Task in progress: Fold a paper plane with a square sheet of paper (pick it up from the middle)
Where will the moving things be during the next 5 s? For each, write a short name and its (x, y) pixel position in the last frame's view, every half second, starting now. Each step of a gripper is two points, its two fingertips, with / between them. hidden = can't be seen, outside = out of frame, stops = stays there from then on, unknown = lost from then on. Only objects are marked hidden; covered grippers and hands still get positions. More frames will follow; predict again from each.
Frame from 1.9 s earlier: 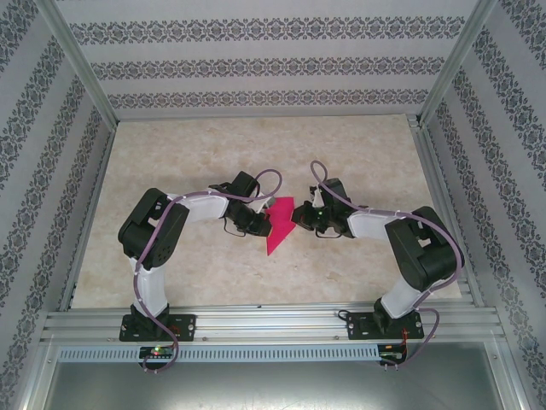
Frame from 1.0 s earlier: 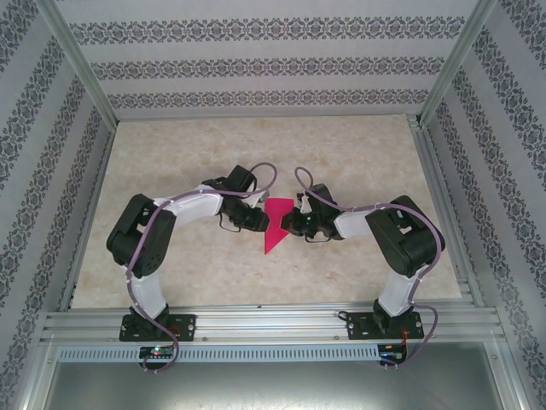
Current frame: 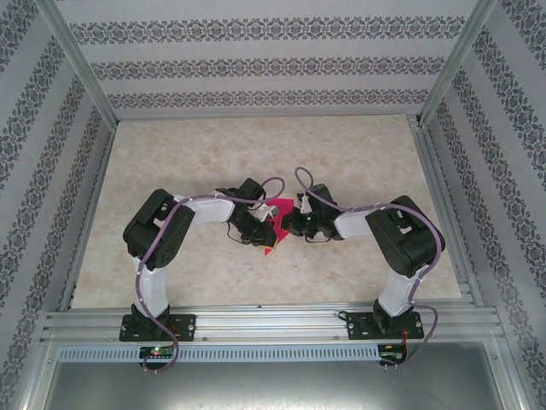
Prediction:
robot's left gripper: (274, 248)/(275, 248) (273, 248)/(274, 248) (273, 248)/(274, 248) (272, 249)/(272, 249) (267, 250)/(267, 250) (262, 254)/(263, 254) (264, 243)/(266, 243) (270, 240)/(270, 240) (270, 240)/(270, 240) (269, 240)/(270, 240) (265, 244)/(266, 244)
robot's right gripper: (282, 226)/(282, 226) (282, 227)/(284, 227) (277, 227)/(277, 227) (277, 231)/(277, 231) (277, 231)/(278, 231) (277, 231)/(278, 231) (277, 231)/(278, 231) (279, 226)/(280, 226) (277, 232)/(278, 232) (298, 220)/(299, 220) (293, 216)/(299, 220)

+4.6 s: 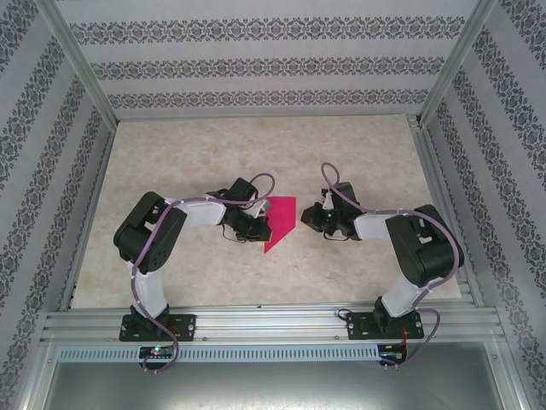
robot's left gripper: (269, 241)/(270, 241) (265, 243)/(266, 243) (265, 231)/(268, 231) (266, 231)/(268, 231) (265, 232)/(269, 231) (261, 235)/(273, 236) (258, 241)/(274, 245) (260, 240)/(268, 242) (261, 240)/(268, 243) (255, 237)/(274, 243) (256, 241)/(274, 247)
robot's right gripper: (301, 219)/(302, 220) (292, 219)/(300, 223) (288, 224)/(297, 229) (280, 221)/(290, 227) (271, 213)/(279, 217) (274, 213)/(275, 214) (272, 211)/(274, 212) (274, 208)/(278, 212) stops

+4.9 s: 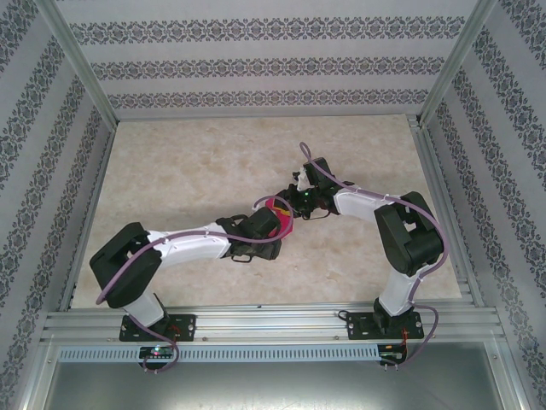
robot's left gripper: (256, 241)/(274, 248) (260, 240)/(271, 244) (261, 239)/(271, 242) (263, 239)/(269, 241) (268, 241)/(271, 242) (272, 238)/(275, 239) stops
robot's right gripper: (273, 206)/(277, 209) (274, 207)/(278, 210) (275, 208)/(278, 210) (275, 208)/(278, 210) (286, 196)/(293, 201) (292, 217)/(296, 220) (281, 221)/(284, 223) (275, 219)/(277, 220) stops

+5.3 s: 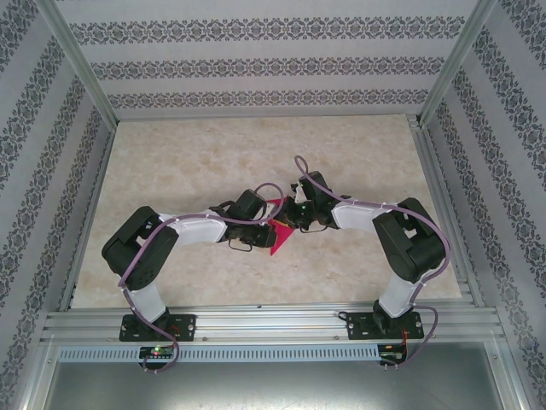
robot's left gripper: (274, 242)/(275, 242) (274, 243)/(274, 244) (270, 245)/(271, 245) (270, 245)/(271, 245) (270, 244)/(270, 244) (270, 244)/(270, 244) (270, 244)/(270, 244) (257, 249)/(262, 247) (267, 237)/(273, 234) (265, 244)/(271, 242) (265, 245)/(268, 244)

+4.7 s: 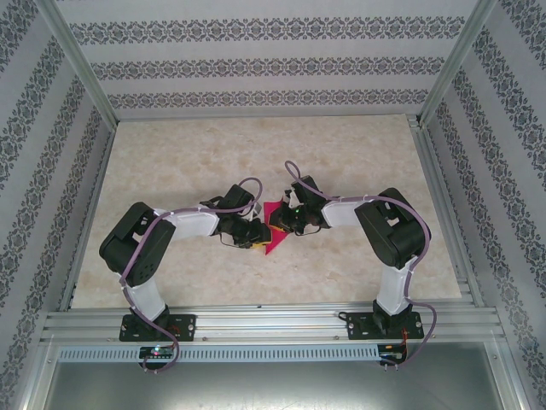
robot's left gripper: (265, 244)/(271, 242) (267, 245)/(268, 244) (267, 247)/(268, 247) (267, 254)/(270, 253) (265, 250)/(270, 248) (266, 249)/(269, 249) (266, 253)/(267, 253) (262, 252)/(266, 251) stops

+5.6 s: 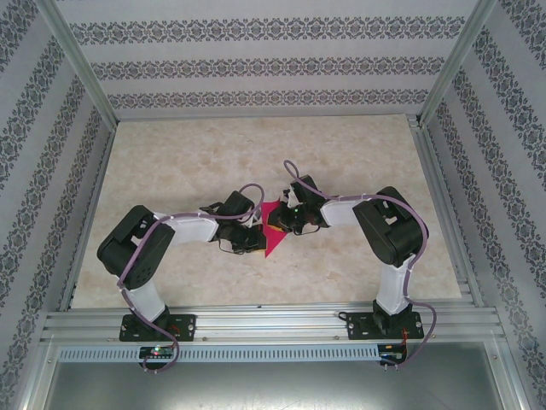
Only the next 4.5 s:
robot's left gripper: (265, 249)/(266, 249) (257, 249)/(258, 248) (271, 236)/(271, 236) (269, 244)/(269, 243) (267, 247)/(267, 247) (260, 256)/(260, 256) (256, 254)/(257, 253) (265, 254)/(266, 254) (257, 261)/(258, 260) (255, 246)/(256, 246)

